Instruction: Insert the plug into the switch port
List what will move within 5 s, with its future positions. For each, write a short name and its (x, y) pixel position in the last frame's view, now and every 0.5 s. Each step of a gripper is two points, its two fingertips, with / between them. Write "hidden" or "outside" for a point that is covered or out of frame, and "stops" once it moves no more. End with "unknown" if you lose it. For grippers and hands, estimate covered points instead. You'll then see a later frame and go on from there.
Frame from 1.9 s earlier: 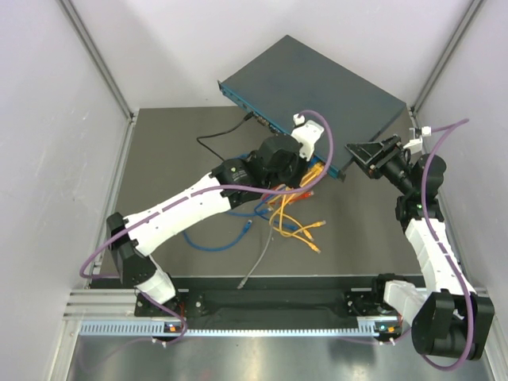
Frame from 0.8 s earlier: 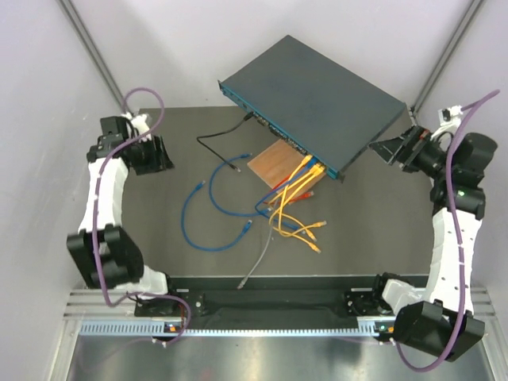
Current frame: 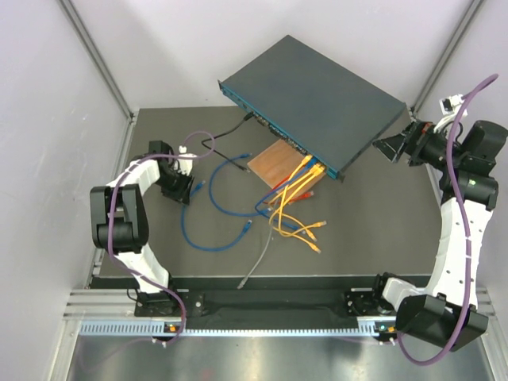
blue ethernet cable: (213, 220) (207, 218) (206, 195) (248, 199) (283, 206) (289, 204) (286, 207) stops
robot's left gripper: (182, 202)/(189, 205) (184, 202)/(184, 202) (179, 173)/(179, 173) (236, 176)/(236, 176) (290, 190)/(290, 190) (297, 191)/(297, 191) (291, 181)/(295, 184) (296, 179)/(301, 185) (287, 179)/(293, 187) (292, 179)/(296, 186) (298, 183)/(298, 183)
robot's right gripper: (375, 141)/(395, 141) (374, 142)/(392, 142) (371, 148)/(387, 148) (370, 148)/(383, 149) (321, 168)/(327, 156) (316, 156)/(320, 150) (316, 155)/(316, 155) (314, 156)/(314, 156) (313, 159)/(313, 159) stops

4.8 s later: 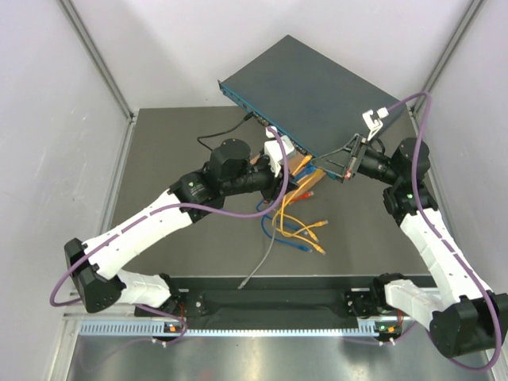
robot's left gripper: (295, 179)/(298, 186) (297, 185)/(297, 185) (291, 191)/(291, 191) (300, 188)/(300, 188) (302, 185)/(302, 185) (299, 181)/(299, 181) (307, 185)/(307, 185) (310, 186)/(310, 186) (307, 180)/(307, 180) (308, 186)/(308, 186) (301, 177)/(301, 177)
robot's right gripper: (312, 160)/(312, 160) (312, 159)/(317, 155) (341, 145)/(359, 144) (360, 149)/(373, 157) (353, 144)/(362, 151) (348, 146)/(356, 152) (346, 146)/(352, 152) stops

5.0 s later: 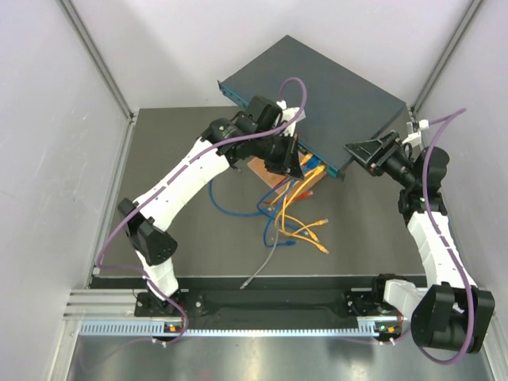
blue ethernet cable: (235, 188) (235, 188) (235, 188) (235, 188) (235, 188) (232, 189) (225, 190) (207, 198) (204, 203) (201, 207) (215, 206)
robot's left gripper: (301, 177)/(301, 177) (303, 176)/(303, 176) (304, 166)/(311, 168) (198, 140)/(212, 138) (177, 163)/(187, 160) (208, 175)/(215, 175) (210, 176)/(214, 177) (173, 198)/(173, 198) (175, 189)/(183, 192) (180, 189)/(180, 189) (173, 181)/(173, 181)
robot's right gripper: (345, 146)/(349, 152) (345, 145)/(349, 151) (344, 147)/(348, 153) (348, 147)/(357, 154) (367, 143)/(381, 146) (370, 146)/(384, 150) (371, 146)/(384, 150) (373, 147)/(386, 151) (372, 148)/(385, 151) (372, 148)/(385, 151) (374, 145)/(388, 145)

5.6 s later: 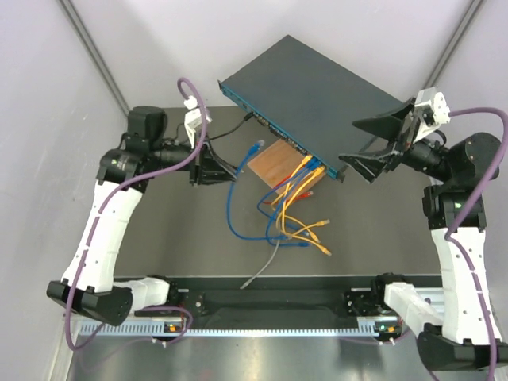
blue ethernet cable: (252, 198) (275, 204) (288, 206) (285, 210) (281, 222) (277, 221) (275, 219) (280, 221) (284, 226) (279, 224) (279, 223)
robot's left gripper: (237, 177)/(237, 177) (278, 195)/(278, 195) (298, 195)/(298, 195) (299, 168)/(302, 173) (297, 164)/(302, 175) (301, 166)/(305, 174) (305, 171)/(306, 173) (309, 182)/(309, 182) (297, 198)/(297, 198) stops
robot's right gripper: (340, 151)/(353, 122) (310, 174)/(316, 141) (305, 164)/(305, 163) (309, 157)/(309, 157) (310, 155)/(310, 155) (311, 155)/(311, 155) (311, 154)/(311, 154) (319, 148)/(326, 153) (337, 150)/(348, 144) (321, 161)/(329, 158) (312, 162)/(312, 162)

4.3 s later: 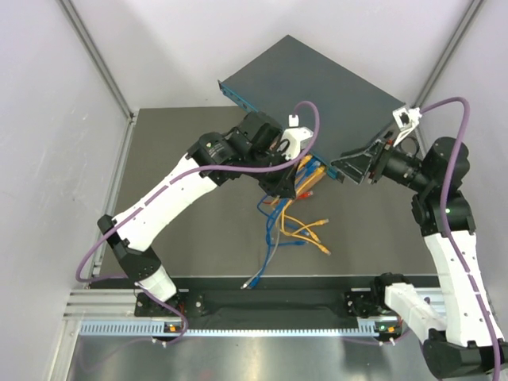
blue ethernet cable: (279, 224) (279, 223) (278, 221) (275, 217) (274, 214) (273, 213) (273, 213) (278, 218) (281, 221) stops
robot's left gripper: (294, 197)/(294, 197) (295, 197)/(295, 197) (276, 181)/(290, 198) (279, 149)/(293, 169) (288, 145)/(297, 159) (293, 150)/(300, 161) (299, 157)/(299, 157) (291, 173)/(291, 173) (297, 192)/(297, 192) (299, 185)/(299, 185) (303, 181)/(303, 181)
robot's right gripper: (333, 160)/(341, 154) (314, 162)/(316, 161) (310, 156)/(310, 156) (312, 138)/(312, 138) (312, 138)/(312, 138) (313, 138)/(313, 138) (313, 137)/(313, 137) (343, 123)/(347, 130) (369, 142)/(384, 151) (360, 148)/(365, 160) (347, 147)/(350, 157)

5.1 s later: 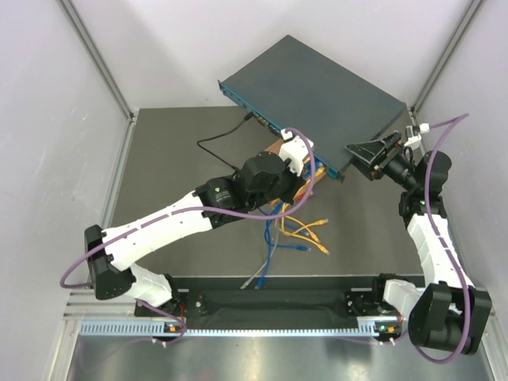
robot's left gripper: (304, 181)/(304, 181) (307, 182)/(307, 182) (307, 182)/(307, 182) (305, 180)/(305, 180) (305, 178)/(305, 178) (304, 177)/(304, 177) (303, 176)/(303, 176) (303, 177)/(303, 177) (303, 178)/(303, 178) (308, 184)/(308, 184) (314, 184)/(314, 184)

